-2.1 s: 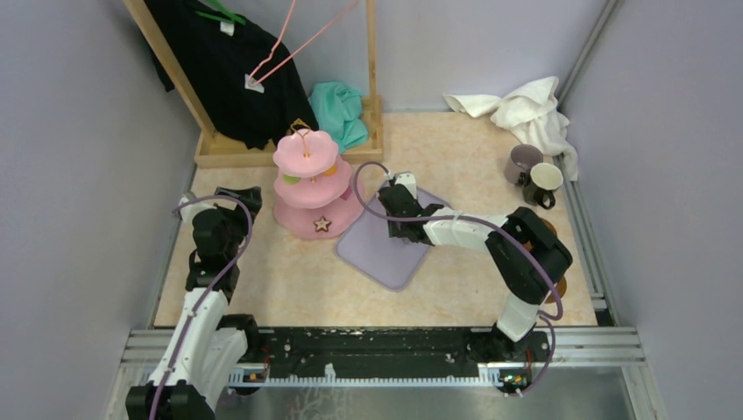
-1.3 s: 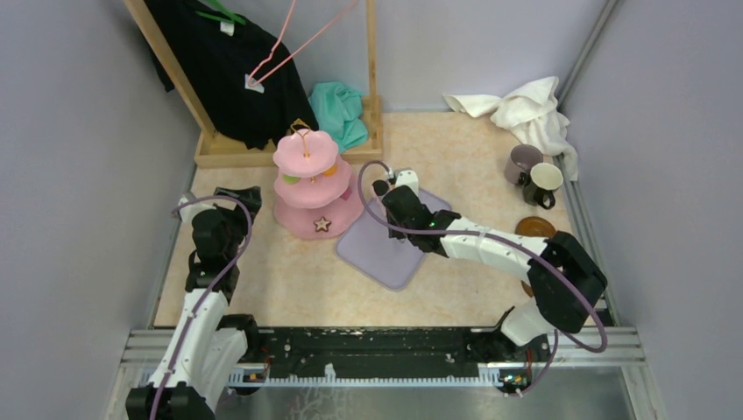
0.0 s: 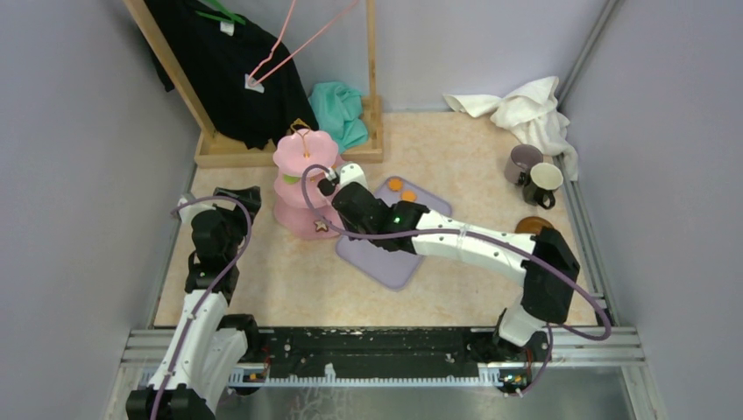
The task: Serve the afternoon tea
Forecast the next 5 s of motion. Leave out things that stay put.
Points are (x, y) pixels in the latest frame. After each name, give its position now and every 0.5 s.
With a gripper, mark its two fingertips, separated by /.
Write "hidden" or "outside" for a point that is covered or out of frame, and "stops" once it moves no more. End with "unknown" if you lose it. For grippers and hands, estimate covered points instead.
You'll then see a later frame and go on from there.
pink-tipped tongs: (342, 209) (333, 205) (332, 205) (332, 206) (332, 207) (332, 205) (334, 201) (336, 199) (344, 197) (363, 206) (405, 232)
robot's right gripper: (348, 222)/(356, 218) (335, 221)/(342, 217) (336, 217)/(345, 212) (335, 218)/(345, 212) (333, 216)/(343, 211) (332, 215)/(343, 210) (331, 211)/(342, 205) (334, 211)/(344, 206) (337, 208)/(346, 204) (357, 214)/(364, 210) (406, 240)/(414, 238)

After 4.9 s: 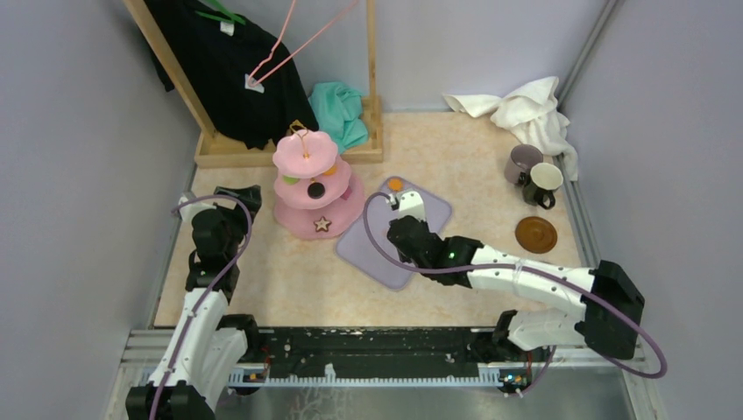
orange round cookie: hidden hidden (409, 197) (409, 197) (409, 197) (409, 197) (409, 196) (404, 191) (383, 174) (348, 141) (308, 150)
pink-tipped tongs: (404, 232) (409, 230) (413, 223) (417, 218) (417, 216) (418, 215) (419, 216) (419, 213) (399, 197) (366, 165) (327, 172)
robot's right gripper: (401, 239)/(409, 236) (410, 242)/(418, 240) (415, 241)/(423, 240) (416, 235)/(424, 234) (415, 229)/(423, 228) (415, 225)/(424, 224) (414, 226)/(422, 225) (414, 228)/(422, 227) (394, 212)/(403, 210) (368, 181)/(376, 178) (336, 189)/(343, 184)

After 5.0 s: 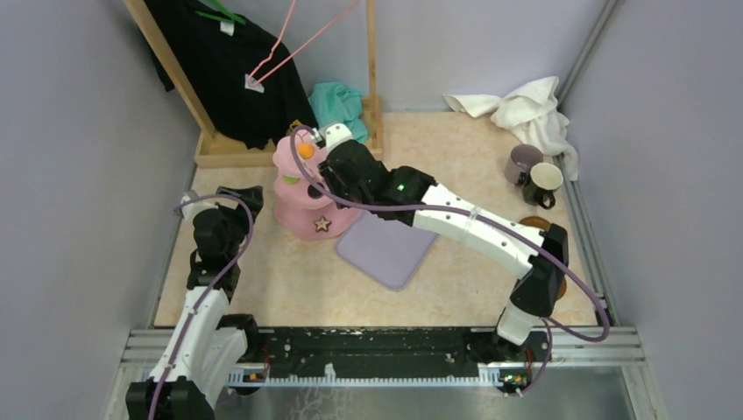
orange round cookie: (305, 151) (287, 161) (279, 154) (287, 151) stops
pink-tipped tongs: (324, 173) (306, 182) (298, 173) (305, 171) (306, 171) (307, 172) (309, 171) (309, 173) (316, 179) (356, 204) (402, 218)
robot's right gripper: (333, 190)/(340, 185) (313, 194)/(320, 189) (306, 188)/(313, 183) (312, 183)/(319, 179) (311, 183)/(320, 177) (309, 181)/(318, 175) (310, 180)/(320, 174) (312, 183)/(320, 178) (311, 184)/(318, 179) (364, 207)/(372, 203) (406, 231)/(413, 228)

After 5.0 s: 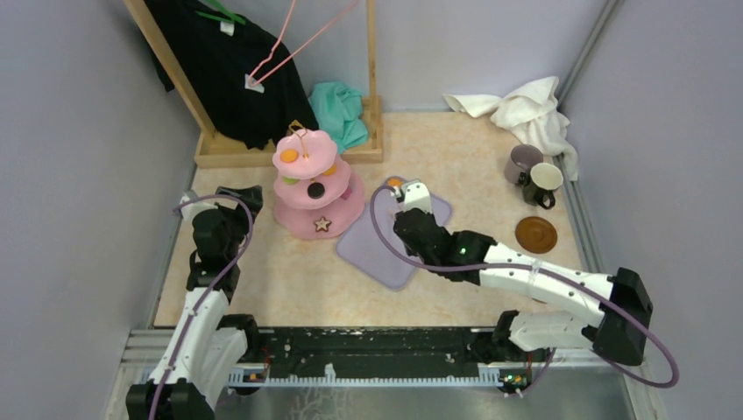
orange round cookie: (395, 184) (395, 184) (395, 184) (395, 184) (393, 184) (393, 183) (387, 179) (373, 169) (347, 148) (327, 145) (323, 149)
pink-tipped tongs: (405, 219) (406, 212) (406, 209) (403, 205) (403, 203) (404, 203) (401, 200) (390, 193) (365, 172) (345, 169) (340, 171)
robot's right gripper: (408, 231)/(415, 228) (410, 228)/(417, 226) (409, 227)/(418, 225) (404, 216)/(413, 214) (403, 212)/(412, 210) (403, 212)/(411, 210) (404, 205)/(412, 203) (390, 203)/(398, 200) (370, 184)/(378, 181) (349, 177)/(357, 173) (343, 178)/(350, 174)

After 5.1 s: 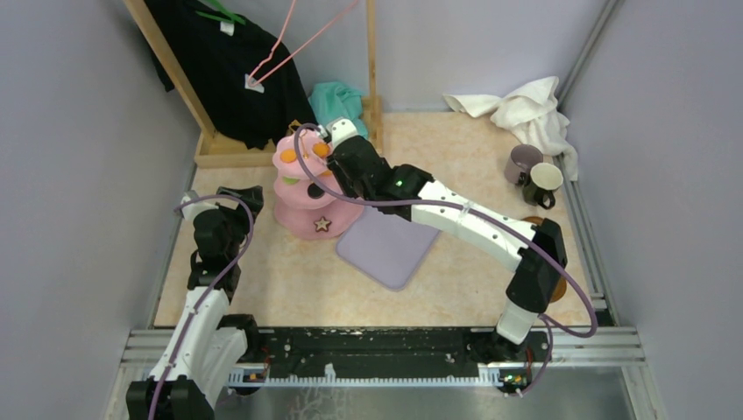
pink-tipped tongs: (339, 172) (338, 171) (338, 170) (338, 168) (338, 167) (339, 168) (375, 191) (404, 226) (402, 240) stops
robot's right gripper: (342, 179)/(349, 174) (340, 178)/(350, 172) (339, 177)/(349, 171) (338, 172)/(348, 166) (338, 171)/(348, 165) (338, 165)/(346, 160) (368, 180)/(376, 175) (407, 233)/(415, 230) (401, 249)/(411, 246) (394, 247)/(412, 245) (421, 238)/(434, 242)

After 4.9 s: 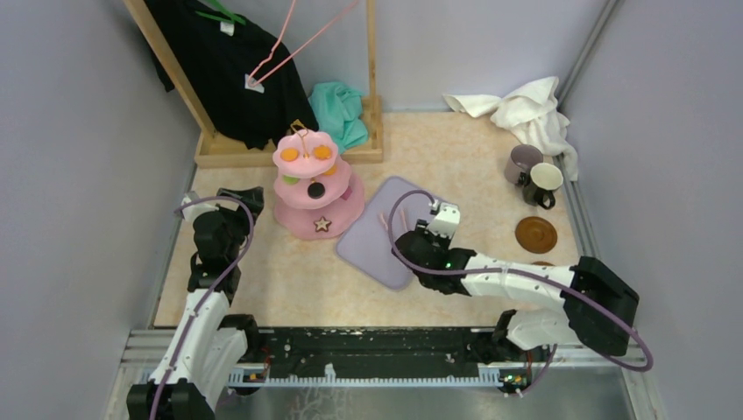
pink-tipped tongs: (401, 238) (401, 238) (399, 236) (416, 226) (423, 195) (432, 168) (430, 159) stops
lavender tray: (394, 233) (394, 233) (394, 230) (410, 219) (414, 191) (426, 166) (425, 157) stops
robot's right gripper: (418, 237)/(431, 240) (427, 244)/(435, 247) (432, 240)/(433, 240) (450, 229)/(451, 230) (456, 191)/(456, 191) (464, 165)/(465, 165) (457, 151)/(469, 151) (463, 140)/(494, 145) (508, 156)/(524, 169) (552, 225)/(558, 242) (564, 240)/(565, 257)

